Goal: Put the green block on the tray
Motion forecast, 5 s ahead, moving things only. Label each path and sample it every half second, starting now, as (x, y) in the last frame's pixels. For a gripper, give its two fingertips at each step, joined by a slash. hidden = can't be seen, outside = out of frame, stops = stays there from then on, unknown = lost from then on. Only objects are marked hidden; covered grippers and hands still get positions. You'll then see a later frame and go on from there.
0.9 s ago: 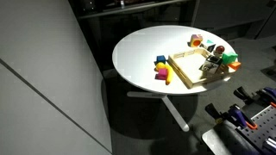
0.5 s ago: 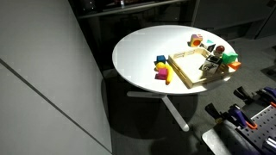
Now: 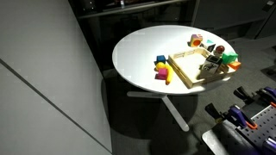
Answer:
green block: (229, 58) (229, 58) (229, 58) (229, 58) (229, 58) (229, 58) (229, 58) (229, 58) (232, 55) (235, 45) (227, 39)
black robot gripper: (264, 10)/(272, 12) (251, 19)/(260, 23) (243, 27)/(251, 31) (235, 35)/(242, 39) (228, 42)/(236, 46) (226, 47)/(233, 51) (224, 51)/(231, 55) (223, 54)/(229, 57) (226, 51)/(229, 54) (229, 42)/(232, 45) (222, 34)/(225, 36)

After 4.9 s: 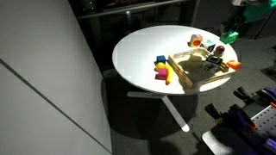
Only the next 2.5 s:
green block: (229, 37) (214, 50) (202, 55) stops
black robot gripper: (223, 34)/(226, 37) (215, 30)/(222, 33) (216, 29)/(223, 32) (233, 23)/(240, 26) (244, 17)/(252, 20) (254, 11)/(262, 14)

